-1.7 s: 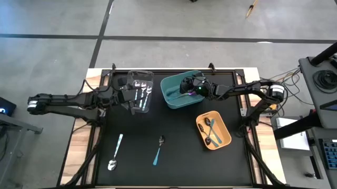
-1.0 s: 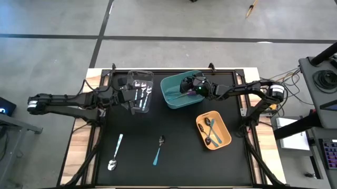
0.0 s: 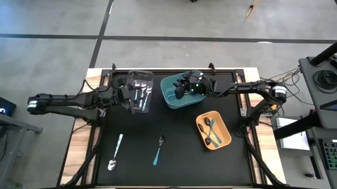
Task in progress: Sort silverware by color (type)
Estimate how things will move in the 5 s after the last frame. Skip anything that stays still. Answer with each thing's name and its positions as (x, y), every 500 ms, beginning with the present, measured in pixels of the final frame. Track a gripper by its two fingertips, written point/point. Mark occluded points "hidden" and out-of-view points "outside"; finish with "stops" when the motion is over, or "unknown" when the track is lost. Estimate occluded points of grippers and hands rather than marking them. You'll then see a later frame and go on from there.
small dark spoon with blue handle: (158, 150) (158, 150) (158, 150) (158, 150) (158, 150) (158, 150) (158, 150) (158, 150) (158, 149) (158, 144) (156, 132)
left gripper: (138, 89)/(141, 108) (142, 96)/(144, 113) (146, 104)/(147, 119) (148, 122)/(148, 137) (156, 133)/(150, 146) (160, 140)/(152, 149) (157, 144)/(158, 150) (155, 148)/(162, 150) (156, 148)/(161, 149) (157, 142)/(159, 144) (155, 130)/(158, 131)
right gripper: (184, 86)/(186, 95) (182, 87)/(184, 97) (181, 89)/(182, 100) (182, 94)/(183, 105) (185, 98)/(186, 109) (186, 104)/(188, 115) (187, 110)/(188, 121) (187, 115)/(188, 127) (187, 117)/(188, 129) (184, 118)/(184, 130) (176, 118)/(177, 129)

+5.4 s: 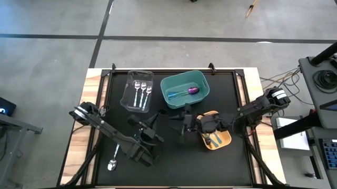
small dark spoon with blue handle: (155, 123) (155, 122) (157, 120) (158, 119) (158, 118) (161, 117) (176, 116) (183, 117) (185, 127) (187, 134) (184, 135)
left gripper: (154, 120)/(157, 121) (155, 118)/(157, 120) (157, 116)/(159, 118) (158, 115)/(161, 116) (159, 114)/(161, 117) (157, 113)/(163, 121) (148, 123)/(161, 127) (152, 132)/(167, 139) (165, 133)/(173, 149) (166, 134)/(166, 140) (174, 131)/(173, 140)
right gripper: (169, 118)/(171, 128) (168, 114)/(171, 121) (168, 108)/(168, 113) (167, 103)/(165, 108) (165, 105)/(165, 107) (168, 107)/(167, 109) (178, 108)/(178, 110) (182, 111)/(182, 114) (184, 122)/(184, 124) (186, 128)/(186, 130) (182, 130)/(182, 132)

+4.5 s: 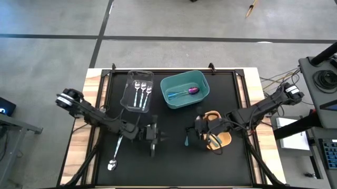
small dark spoon with blue handle: (187, 134) (184, 135) (181, 135) (179, 133) (178, 131) (177, 127) (178, 123) (179, 119) (182, 118) (186, 117) (202, 118)
left gripper: (166, 134)/(166, 140) (174, 131)/(173, 140) (179, 129)/(177, 140) (179, 130)/(178, 135) (178, 129)/(178, 131) (177, 125)/(177, 127) (177, 120)/(178, 122) (177, 116)/(178, 118) (176, 113)/(177, 119) (173, 110)/(177, 120) (164, 104)/(168, 113)
right gripper: (186, 128)/(186, 130) (182, 130)/(182, 132) (178, 132)/(178, 134) (177, 130)/(178, 136) (179, 127)/(179, 136) (186, 122)/(185, 133) (183, 119)/(182, 129) (181, 119)/(181, 123) (183, 118)/(182, 121) (186, 116)/(185, 119) (202, 116)/(200, 118)

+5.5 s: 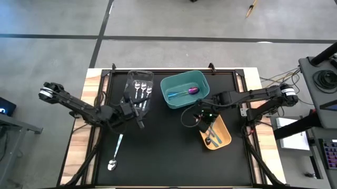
left gripper: (150, 98)/(152, 109) (144, 92)/(149, 102) (143, 92)/(148, 102) (143, 91)/(148, 101) (143, 91)/(148, 101) (143, 91)/(148, 101) (143, 91)/(148, 101) (143, 91)/(148, 101) (143, 91)/(148, 101) (145, 98)/(149, 110) (149, 107)/(151, 120)

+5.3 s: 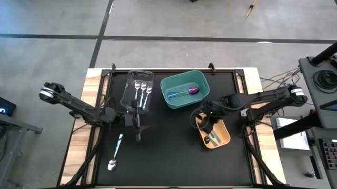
small dark spoon with blue handle: (205, 128) (190, 120) (182, 118) (182, 118) (181, 116) (179, 114) (178, 111) (178, 110) (179, 108) (188, 108) (200, 115)
left gripper: (151, 112)/(152, 126) (163, 109)/(164, 119) (174, 112)/(175, 122) (180, 110)/(181, 121) (178, 110)/(179, 115) (176, 109)/(177, 111) (175, 106)/(176, 108) (174, 105)/(175, 107) (173, 103)/(174, 106) (164, 100)/(170, 105) (151, 93)/(158, 99)
right gripper: (205, 125)/(203, 127) (190, 118)/(188, 120) (182, 115)/(181, 118) (182, 115)/(181, 118) (181, 114)/(180, 117) (180, 110)/(180, 117) (179, 108)/(178, 116) (178, 108)/(177, 113) (179, 107)/(178, 110) (188, 106)/(187, 109) (199, 113)/(198, 115)

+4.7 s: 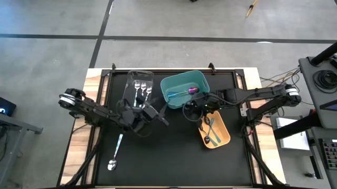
small dark spoon with blue handle: (194, 108) (203, 119) (210, 128) (211, 130) (211, 132) stops
left gripper: (160, 98)/(167, 104) (146, 89)/(152, 95) (134, 82)/(139, 88) (131, 81)/(136, 88) (131, 81)/(136, 88) (131, 81)/(136, 88) (131, 81)/(136, 88) (132, 82)/(137, 88) (141, 95)/(145, 101) (151, 102)/(154, 106) (156, 102)/(160, 105)
right gripper: (194, 107)/(193, 109) (203, 117)/(201, 119) (210, 125)/(208, 127) (210, 127)/(208, 129) (211, 127)/(207, 130) (211, 125)/(205, 129) (210, 122)/(203, 127) (199, 112)/(198, 123) (185, 109)/(186, 120) (180, 113)/(183, 125) (181, 110)/(184, 122)

